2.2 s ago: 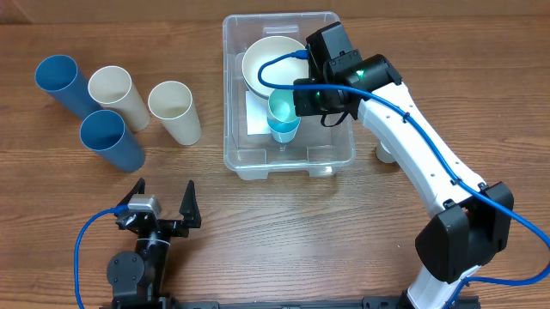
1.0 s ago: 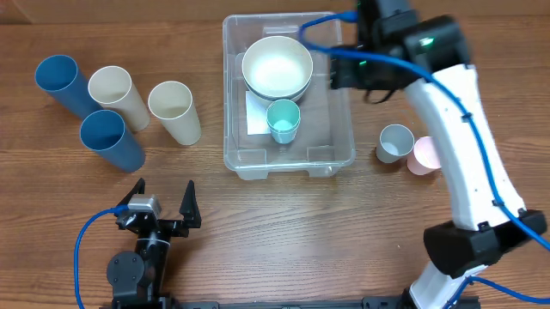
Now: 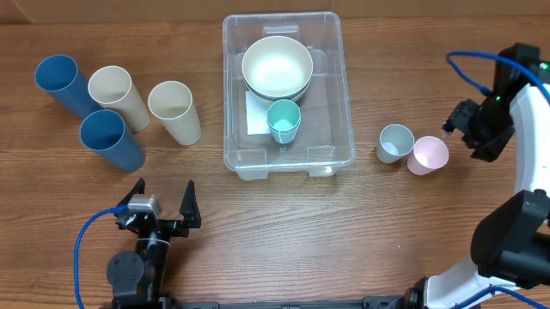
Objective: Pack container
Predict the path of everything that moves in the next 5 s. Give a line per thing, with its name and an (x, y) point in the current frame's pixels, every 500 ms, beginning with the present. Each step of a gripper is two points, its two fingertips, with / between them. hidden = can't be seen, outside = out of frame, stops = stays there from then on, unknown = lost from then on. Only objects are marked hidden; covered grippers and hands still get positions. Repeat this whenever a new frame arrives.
small pink cup: (427, 155) (427, 155) (439, 155) (458, 79) (310, 88) (293, 115) (288, 110) (286, 113) (284, 115) stops
small grey cup: (394, 144) (394, 144) (394, 144) (394, 144) (394, 144) (394, 144) (394, 144) (394, 144) (394, 144) (394, 144) (379, 134)
robot's right gripper: (444, 139)/(470, 155) (433, 167)/(439, 171) (455, 168)/(455, 168) (474, 91)/(474, 91) (333, 87)/(333, 87) (311, 114)/(311, 114) (307, 109)/(307, 109) (291, 111)/(322, 107) (362, 98)/(396, 103) (398, 131)/(426, 144) (403, 156)/(403, 156)

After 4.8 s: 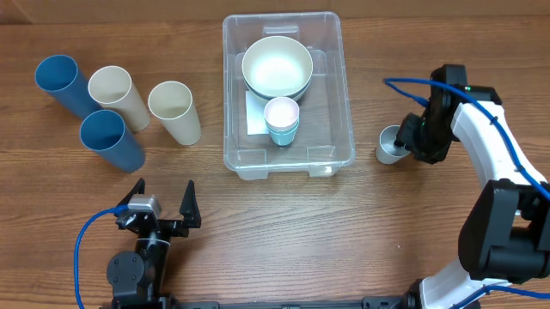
small grey cup: (394, 144) (356, 118) (317, 92) (296, 90) (287, 103) (281, 112) stops
robot's left gripper: (145, 180)/(190, 181) (145, 180)/(190, 181) (145, 180)/(190, 181) (145, 180)/(190, 181) (145, 180)/(190, 181) (145, 180)/(190, 181) (145, 180)/(190, 181) (155, 185)/(195, 186) (116, 158)/(169, 147) (156, 124)/(197, 132) (157, 99)/(197, 117)
robot's right gripper: (396, 148)/(413, 156) (408, 149)/(408, 149) (377, 69)/(377, 69) (310, 105)/(310, 105) (285, 111)/(320, 106) (314, 80)/(357, 84) (436, 59)/(471, 88) (442, 59)/(476, 90) stops

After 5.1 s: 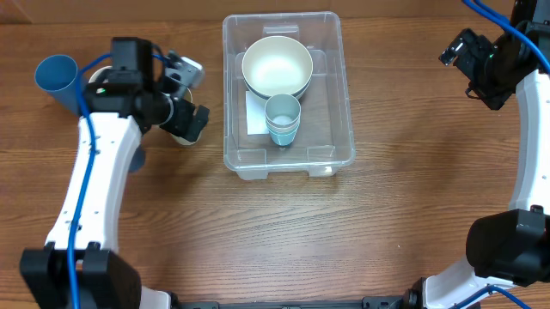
tall cream cup: (174, 112) (175, 109) (178, 101) (238, 69) (304, 93) (319, 109) (323, 121) (327, 130) (327, 130) (327, 131) (327, 134)
robot's left gripper: (169, 102)/(205, 121) (187, 114)/(202, 123) (194, 100)/(195, 100) (238, 70)/(238, 70) (309, 114)/(309, 114) (324, 123)/(324, 123) (333, 138)/(333, 138) (334, 140)/(334, 140) (334, 139)/(334, 139) (338, 140)/(338, 140) (339, 146)/(339, 146)

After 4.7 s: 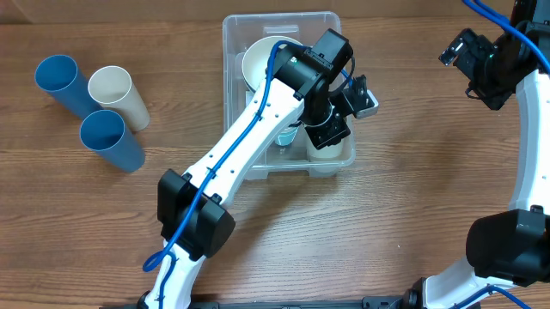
tall cream cup: (119, 97) (119, 97) (119, 97) (119, 97) (119, 97) (119, 97) (119, 97) (128, 94) (160, 90) (274, 91) (340, 96)
robot's left gripper: (338, 142)/(338, 142) (335, 142)/(343, 158) (332, 140)/(345, 162) (346, 122)/(360, 151) (251, 48)/(286, 67) (119, 70)/(156, 66) (123, 86)/(158, 83) (144, 90)/(144, 90) (160, 69)/(160, 69) (262, 47)/(262, 47) (340, 119)/(340, 120)

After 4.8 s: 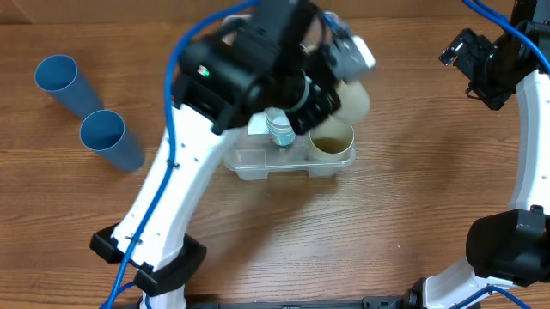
tall cream cup: (342, 92) (336, 103) (331, 115) (325, 126) stops
tall blue cup: (112, 140) (112, 140) (112, 140) (112, 140) (112, 140) (112, 140) (112, 140) (112, 140) (112, 140) (143, 129) (180, 116)
robot's left gripper: (335, 102)/(335, 102) (328, 125)/(328, 125) (320, 114)/(335, 145) (332, 100)/(348, 134) (338, 90)/(355, 124) (201, 70)/(239, 83) (123, 115)/(157, 112) (117, 134)/(148, 131) (127, 134)/(137, 133) (146, 133)/(146, 133) (202, 112)/(202, 112)

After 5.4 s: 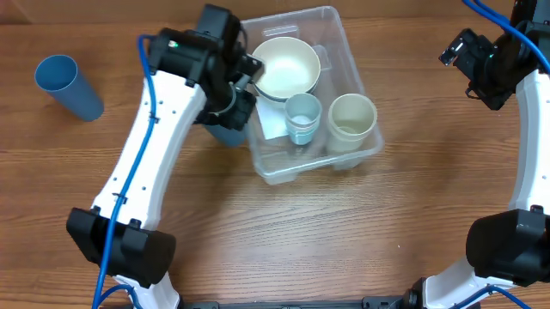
small teal cup: (302, 118) (322, 114) (322, 114) (322, 114) hidden hidden hidden hidden hidden hidden hidden
small pink cup: (302, 115) (323, 111) (323, 111) (323, 111) hidden hidden hidden hidden hidden hidden hidden
small grey cup: (302, 112) (324, 107) (324, 107) (324, 107) hidden hidden hidden hidden hidden hidden hidden
tall cream cup: (349, 130) (370, 119) (370, 119) (370, 119) (370, 119) (365, 124) (354, 135) stops
tall cream cup: (351, 122) (374, 111) (374, 111) (374, 111) (374, 111) (368, 116) (356, 128) stops
tall blue cup: (218, 118) (232, 117) hidden hidden hidden (294, 146) (281, 149) stops
robot's left gripper: (241, 121)/(241, 121) (253, 121)/(253, 121) (282, 110)/(282, 110) (308, 122)/(308, 123) (315, 145)/(315, 145) (307, 162)/(307, 162) (290, 163)/(290, 163) (288, 162)/(288, 162) (281, 156)/(291, 166) (280, 154)/(293, 167) (276, 119)/(299, 138)

